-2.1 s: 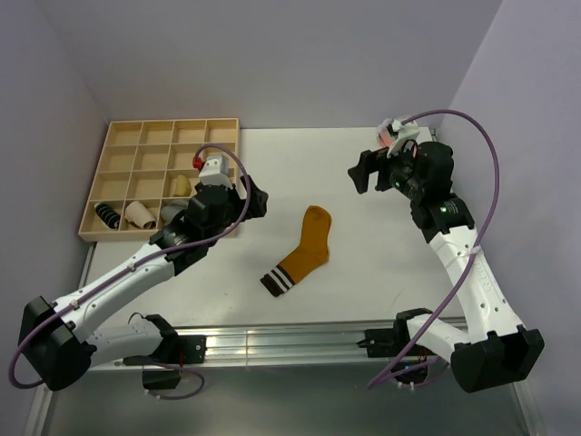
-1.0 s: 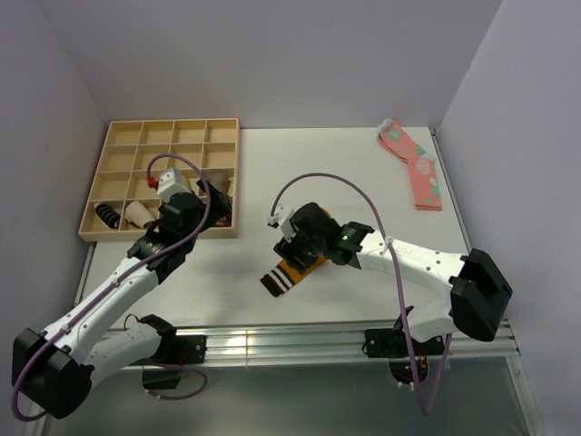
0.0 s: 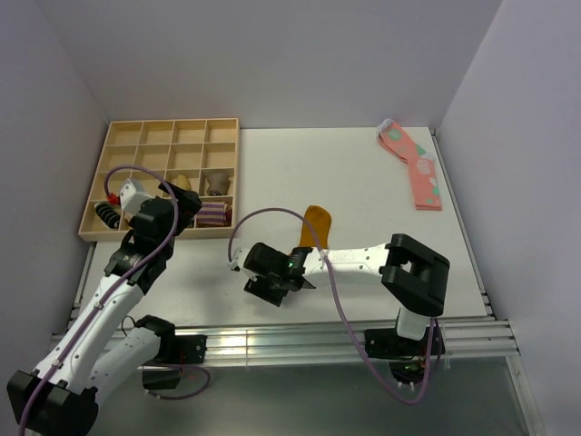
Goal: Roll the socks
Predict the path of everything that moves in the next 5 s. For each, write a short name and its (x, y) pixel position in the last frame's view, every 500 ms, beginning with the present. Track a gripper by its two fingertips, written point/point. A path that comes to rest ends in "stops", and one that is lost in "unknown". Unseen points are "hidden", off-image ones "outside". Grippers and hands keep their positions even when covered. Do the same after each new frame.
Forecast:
mustard sock with striped cuff: (304, 254) (304, 253) (304, 253) (307, 250) (318, 244) (328, 238) (330, 237) (330, 236) (330, 232) stops
robot's left gripper: (173, 216)/(193, 193) (174, 214)/(193, 192) (175, 215)/(194, 192) (175, 214)/(195, 192) (181, 221)/(199, 202) (208, 219)/(229, 207) (250, 217)/(267, 217) (286, 231)/(300, 234) (287, 207)/(304, 203) (306, 193)/(322, 190) (312, 191)/(324, 190)
robot's right gripper: (270, 298)/(277, 281) (271, 292)/(278, 276) (266, 295)/(274, 278) (269, 287)/(270, 284) (282, 264)/(282, 264) (304, 274)/(304, 274) (310, 273)/(310, 273) (314, 271)/(314, 271) (319, 267)/(319, 267) (320, 261)/(320, 261) (320, 260)/(320, 260)

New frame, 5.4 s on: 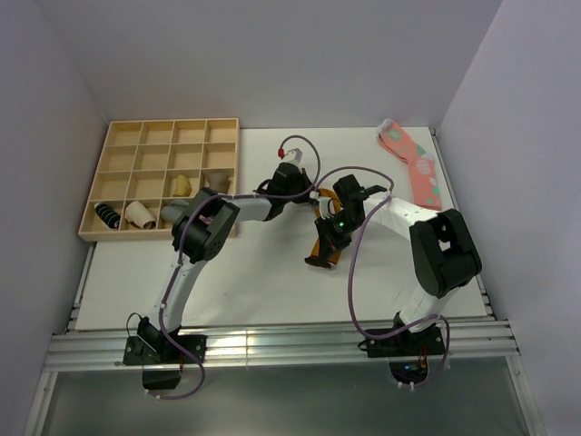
mustard sock with striped cuff: (329, 229) (304, 217) stops
robot's left gripper: (317, 192)/(317, 192) (282, 180)/(282, 180) (278, 182)/(278, 182) (267, 198)/(283, 195) (301, 225)/(313, 231) (303, 243)/(313, 251) (307, 246)/(315, 254) (310, 249)/(317, 254) (317, 250)/(317, 250) stops
robot's right gripper: (320, 260)/(320, 260) (318, 258)/(318, 258) (317, 256)/(317, 256) (320, 257)/(320, 257) (321, 257)/(321, 257) (321, 256)/(321, 256) (321, 256)/(321, 256) (322, 255)/(322, 255) (322, 255)/(322, 255) (319, 249)/(323, 249) (326, 236)/(330, 234)

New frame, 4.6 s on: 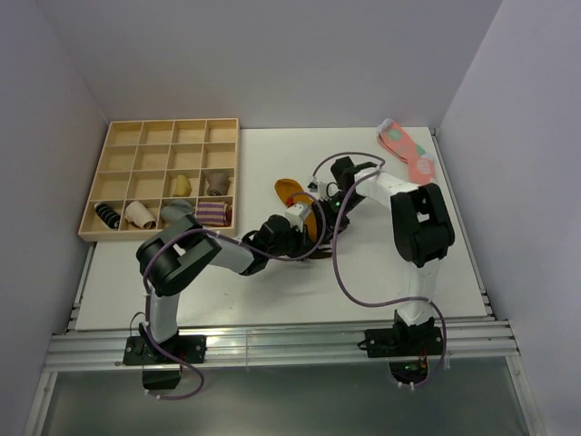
mustard sock with striped cuff: (305, 216) (305, 215) (303, 212) (303, 212) (303, 213) (302, 214) (301, 215) (300, 216) (299, 217) (297, 217) (292, 218)
robot's left gripper: (317, 249)/(317, 249) (315, 246)/(315, 246) (313, 243)/(313, 243) (312, 245)/(312, 245) (310, 247)/(310, 247) (309, 249)/(309, 249) (308, 251)/(308, 251) (307, 252)/(307, 252) (301, 255)/(302, 255) (296, 247)/(302, 246) (291, 243)/(300, 242)
robot's right gripper: (318, 243)/(323, 242) (330, 237)/(334, 235) (332, 243)/(334, 239) (320, 254)/(321, 249) (317, 260)/(317, 256) (315, 258)/(315, 254) (314, 258)/(314, 252) (313, 254)/(313, 254) (308, 259)/(308, 259) (312, 258)/(312, 258) (313, 256)/(313, 256)

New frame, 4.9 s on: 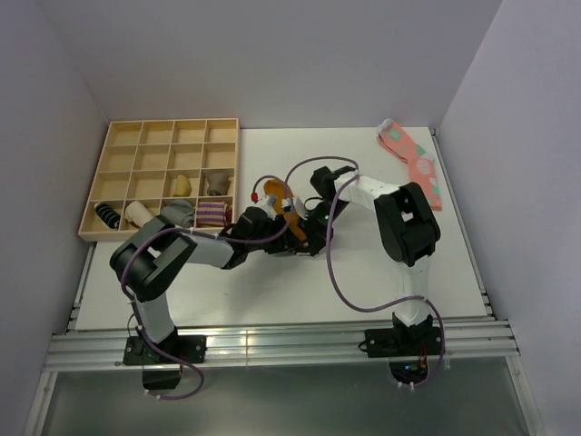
mustard sock with striped cuff: (292, 216) (292, 224) (294, 227) (297, 228) stops
robot's left gripper: (292, 244)/(300, 242) (282, 245)/(292, 244) (285, 242)/(292, 242) (300, 242)/(305, 243) (303, 251)/(306, 251) (310, 251)/(313, 251) (302, 242)/(305, 242) (293, 244)/(298, 244) (285, 226)/(285, 226) (286, 231)/(286, 231) (297, 229)/(297, 229)
robot's right gripper: (312, 255)/(312, 255) (318, 260)/(318, 260) (320, 259)/(320, 259) (316, 240)/(316, 240) (331, 240)/(331, 240) (336, 257)/(337, 251) (335, 256)/(336, 250) (329, 235)/(329, 235) (324, 244)/(324, 244) (322, 256)/(322, 256) (321, 259)/(321, 259)

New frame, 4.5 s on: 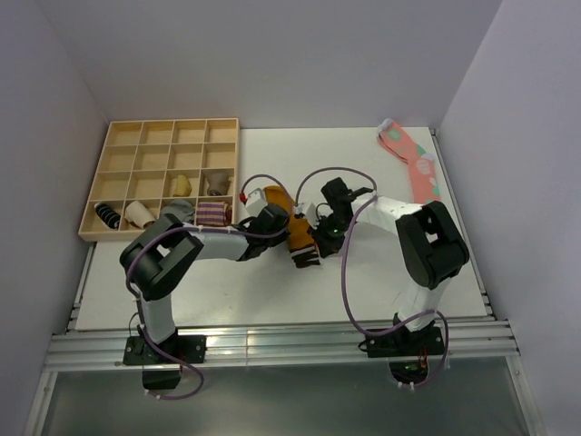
mustard sock with striped cuff: (296, 226) (300, 225) (304, 223) (306, 222) (305, 222) stops
robot's left gripper: (286, 231)/(286, 231) (297, 229)/(297, 229) (279, 233)/(281, 232) (266, 232)/(268, 231) (265, 232)/(267, 231) (266, 234)/(267, 233) (268, 236)/(269, 235) (270, 234)/(271, 234) (271, 234)/(272, 234) (279, 230)/(280, 229) (292, 239)/(296, 239)
robot's right gripper: (322, 256)/(322, 256) (321, 259)/(321, 259) (318, 254)/(319, 250) (313, 269)/(314, 258) (310, 266)/(311, 256) (311, 263)/(312, 254) (309, 258)/(312, 246) (310, 259)/(312, 249) (310, 260)/(312, 254) (314, 254)/(314, 253) (315, 253)/(315, 252)

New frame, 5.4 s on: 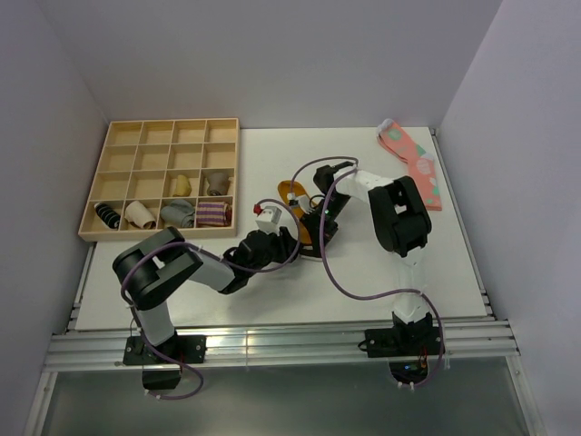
robot's left gripper: (294, 242)/(303, 244) (300, 245)/(308, 247) (305, 246)/(307, 247) (309, 245)/(309, 245) (311, 246)/(311, 246) (307, 247)/(307, 247) (304, 248)/(304, 248) (306, 250)/(306, 250) (306, 250)/(306, 250) stops
robot's right gripper: (316, 254)/(317, 254) (318, 254)/(318, 254) (317, 254)/(318, 253) (315, 249)/(319, 244) (331, 228)/(336, 224) (331, 239)/(334, 232) (318, 259)/(319, 250) (313, 262)/(313, 254) (314, 260)/(315, 252) (314, 254)/(314, 252) (317, 256)/(317, 255)

